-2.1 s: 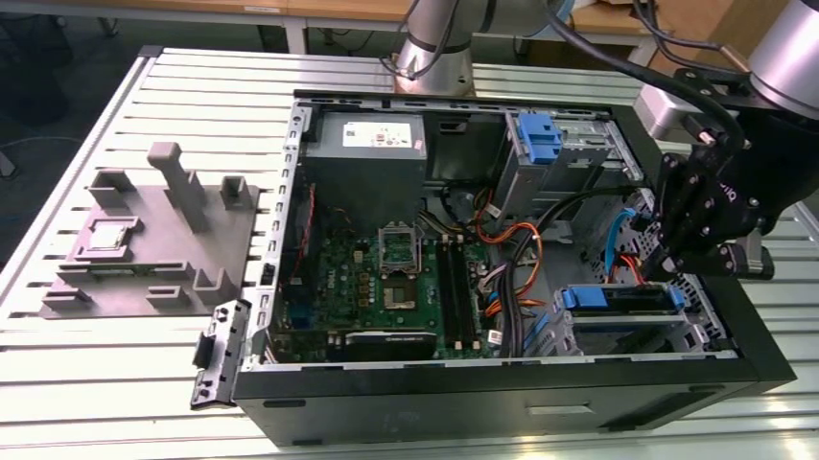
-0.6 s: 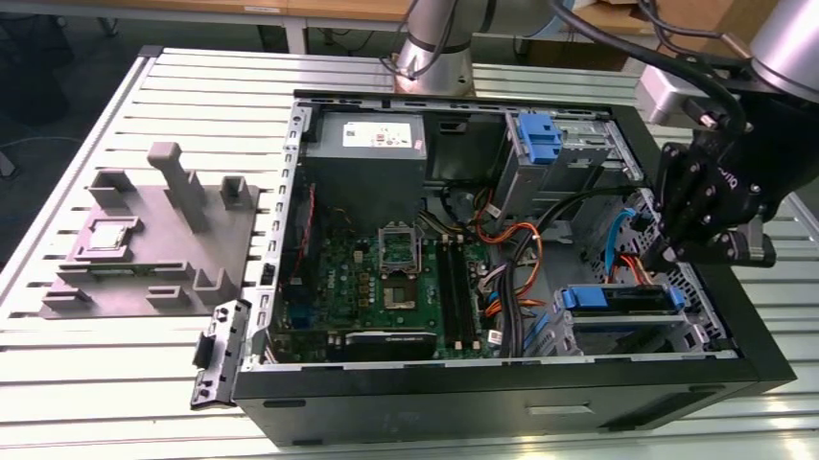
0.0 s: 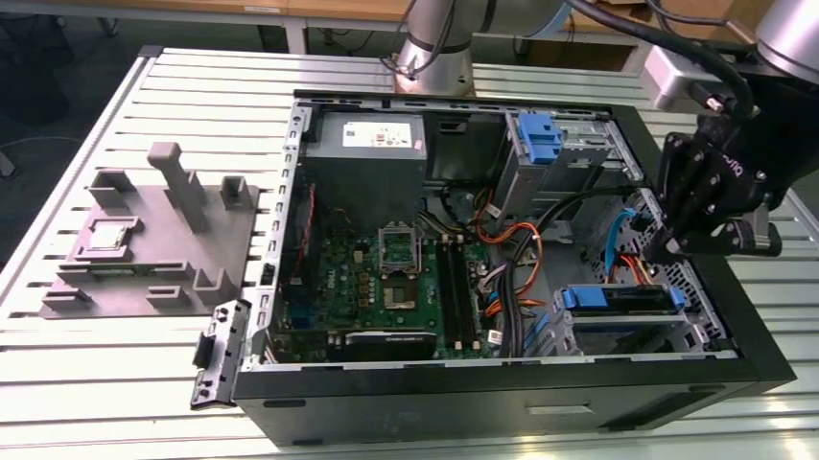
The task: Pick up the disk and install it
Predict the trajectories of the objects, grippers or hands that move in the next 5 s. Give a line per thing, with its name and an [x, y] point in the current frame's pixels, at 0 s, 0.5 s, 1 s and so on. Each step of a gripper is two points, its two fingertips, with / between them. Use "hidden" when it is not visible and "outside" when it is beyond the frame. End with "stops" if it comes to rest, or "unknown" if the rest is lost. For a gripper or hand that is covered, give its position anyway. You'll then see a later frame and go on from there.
gripper: [658, 258]/[658, 258] [655, 251]/[655, 251] [649, 240]/[649, 240] [650, 228]/[650, 228] [647, 218]/[647, 218] [649, 209]/[649, 209] [649, 212]/[649, 212] [645, 213]/[648, 218] [646, 206]/[651, 217] [645, 206]/[650, 217] [641, 211]/[646, 222]

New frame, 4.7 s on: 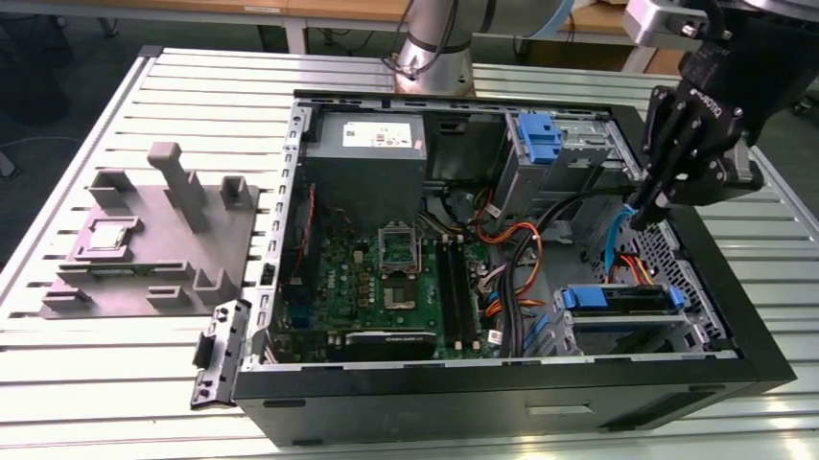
blue SATA cable: [618, 236] [618, 238] [617, 239] [617, 240] [617, 241] [617, 243] [617, 245] [617, 247] [617, 250] stops
gripper: [643, 208]/[649, 218] [639, 214]/[644, 225] [635, 220]/[640, 230] [636, 224]/[638, 229] [636, 225]/[638, 230] [636, 230]/[638, 235] [633, 235]/[635, 240] [635, 244]/[637, 249] [638, 256]/[641, 261] stops

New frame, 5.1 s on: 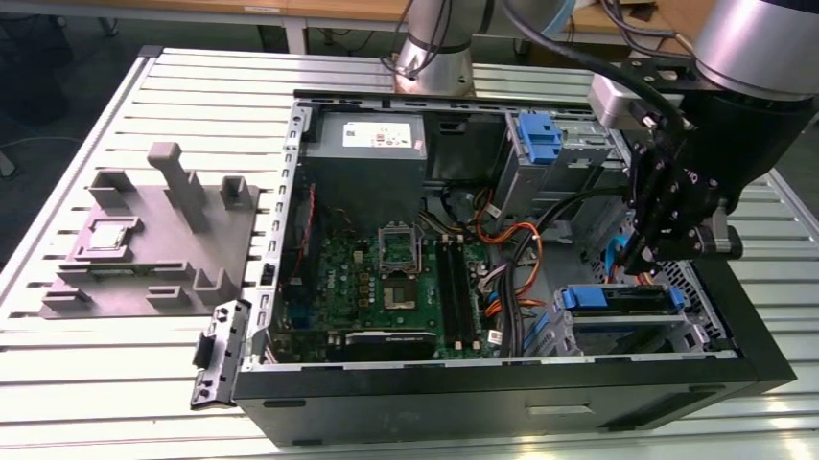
gripper: [635, 261]/[637, 266] [635, 262]/[637, 267] [635, 262]/[637, 267] [635, 263]/[637, 268] [632, 266]/[635, 271] [633, 270]/[635, 275] [631, 273]/[634, 278] [631, 276]/[634, 282] stops

